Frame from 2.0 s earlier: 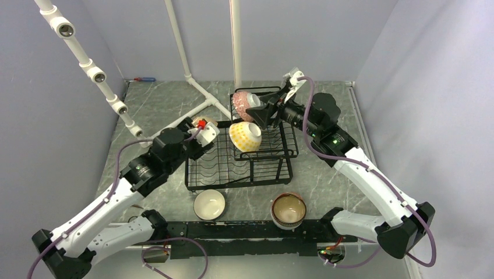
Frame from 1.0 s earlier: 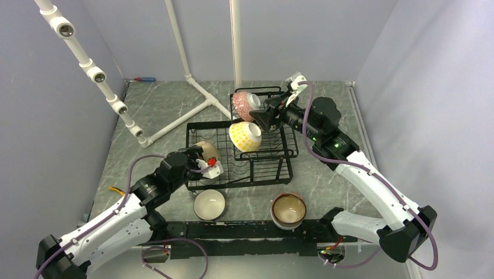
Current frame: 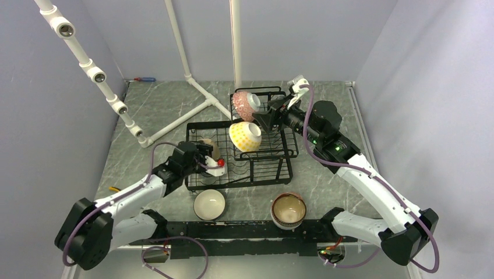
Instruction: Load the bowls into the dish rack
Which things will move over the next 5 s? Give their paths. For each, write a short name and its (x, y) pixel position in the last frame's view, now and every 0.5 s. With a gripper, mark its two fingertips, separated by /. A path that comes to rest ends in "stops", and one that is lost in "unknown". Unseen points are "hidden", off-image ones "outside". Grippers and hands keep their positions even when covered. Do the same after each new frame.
tan ceramic bowl: (208, 151) (207, 140) (205, 134) (204, 133) (204, 132) (204, 133) (205, 134) stops
robot's left gripper: (202, 142)/(202, 157) (203, 131)/(205, 145) (199, 127)/(202, 140) (199, 125)/(202, 138) (199, 124)/(203, 137) (201, 125)/(204, 141) (202, 126)/(205, 145) (203, 130)/(205, 149) (203, 129)/(206, 148) (200, 120)/(205, 140) (185, 125)/(198, 145)

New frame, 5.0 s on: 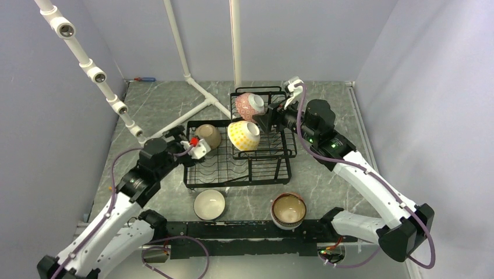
teal bowl with white interior: (209, 204) (209, 204) (209, 204) (209, 204) (209, 204) (209, 204) (214, 203) (217, 203) (219, 186) (218, 155) (224, 133)
robot's left gripper: (184, 127)/(198, 146) (192, 165)/(198, 189) (203, 189)/(197, 210) (208, 196)/(200, 215) (212, 203)/(201, 220) (211, 211)/(200, 223) (205, 218)/(204, 220) (208, 219)/(207, 220) (215, 206)/(215, 207) (218, 167)/(218, 168) (225, 139)/(225, 140)
robot's right gripper: (253, 115)/(268, 106) (252, 117)/(266, 108) (251, 118)/(265, 109) (250, 118)/(265, 110) (250, 118)/(264, 110) (249, 117)/(264, 108) (250, 117)/(264, 109) (250, 117)/(264, 108) (250, 117)/(264, 108) (247, 120)/(263, 108) (242, 126)/(253, 111)

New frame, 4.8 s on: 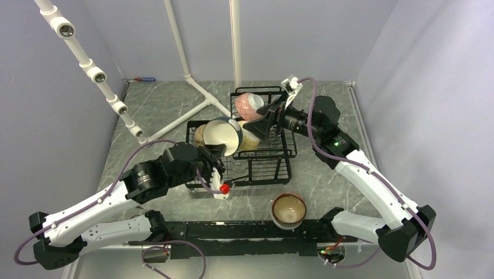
teal bowl with white interior: (223, 136) (225, 126) (227, 121) (229, 120) (231, 120) (242, 120) (251, 120) (255, 118) stops
robot's left gripper: (224, 147)/(224, 148) (227, 131)/(227, 132) (229, 130)/(229, 131) (231, 127)/(230, 128) (230, 128)/(230, 129) (235, 122)/(232, 139) (231, 116)/(238, 143) (232, 110)/(252, 130) (242, 114)/(254, 125) (256, 120)/(263, 126) (251, 121)/(259, 128)
robot's right gripper: (243, 124)/(256, 111) (238, 128)/(245, 113) (230, 119)/(238, 109) (229, 121)/(236, 112) (229, 121)/(236, 112) (243, 113)/(246, 111) (247, 110)/(251, 107) (253, 103)/(257, 98) stops

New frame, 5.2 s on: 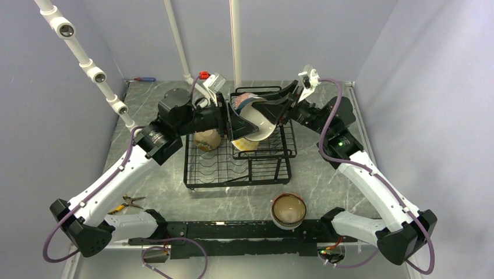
teal bowl with white interior: (256, 119) (252, 121) (233, 122) (211, 122) (204, 139) (203, 155) (205, 158) (208, 156) (209, 154) (209, 151) (206, 145)
robot's left gripper: (251, 121)/(258, 128) (247, 121)/(255, 128) (230, 111)/(242, 121) (198, 117)/(213, 130) (184, 139)/(196, 153) (193, 154)/(196, 170) (198, 148)/(200, 163) (200, 146)/(202, 161) (199, 145)/(201, 159) (200, 140)/(202, 153) (198, 145)/(198, 146)
robot's right gripper: (253, 102)/(257, 97) (251, 104)/(254, 99) (249, 106)/(260, 91) (248, 107)/(262, 91) (249, 109)/(262, 94) stops

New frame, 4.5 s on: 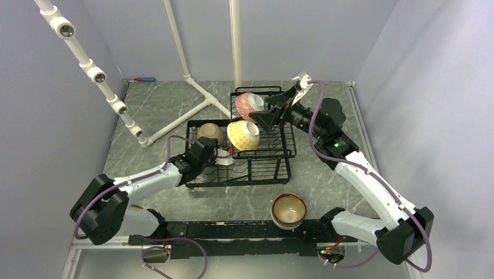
teal bowl with white interior: (209, 151) (206, 144) (202, 138) (199, 131) (203, 124) (209, 117) (216, 116) (230, 114) (239, 110) (239, 112) (230, 116)
robot's left gripper: (199, 140)/(201, 153) (198, 145)/(198, 146) (195, 145)/(196, 147) (184, 130)/(185, 132) (192, 103)/(195, 104) (198, 106)/(201, 107) (199, 106)/(207, 110) (210, 103)/(229, 114) (218, 110)/(238, 117) (232, 114)/(246, 118) (222, 119)/(237, 124)
robot's right gripper: (250, 113)/(265, 99) (250, 113)/(265, 99) (250, 113)/(265, 99) (247, 114)/(261, 100) (227, 123)/(237, 107) (215, 120)/(221, 109) (218, 114)/(225, 106) (240, 104)/(241, 103) (240, 102)/(241, 101) (239, 102)/(240, 101) (235, 103)/(243, 96)

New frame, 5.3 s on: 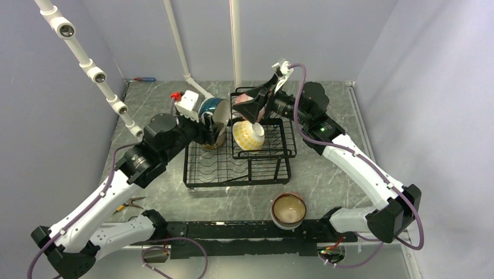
teal bowl with white interior: (214, 116) (212, 139) (213, 150) (211, 153) (209, 151) (206, 151) (206, 134) (208, 113) (210, 115) (219, 118) (227, 121)
robot's left gripper: (206, 116)/(223, 123) (200, 133)/(210, 148) (204, 142)/(208, 157) (205, 145)/(206, 159) (204, 138)/(205, 143) (202, 141)/(203, 142) (192, 122)/(193, 123) (190, 103)/(191, 104) (196, 107)/(197, 108) (204, 112)/(205, 112) (202, 106)/(216, 111)
robot's right gripper: (233, 106)/(245, 93) (237, 107)/(252, 92) (240, 108)/(256, 94) (240, 110)/(256, 95) (241, 111)/(257, 96) (241, 111)/(257, 96) (239, 114)/(254, 99) (222, 121)/(235, 107) (217, 118)/(229, 102) (218, 112)/(224, 106) (229, 104)/(231, 103)

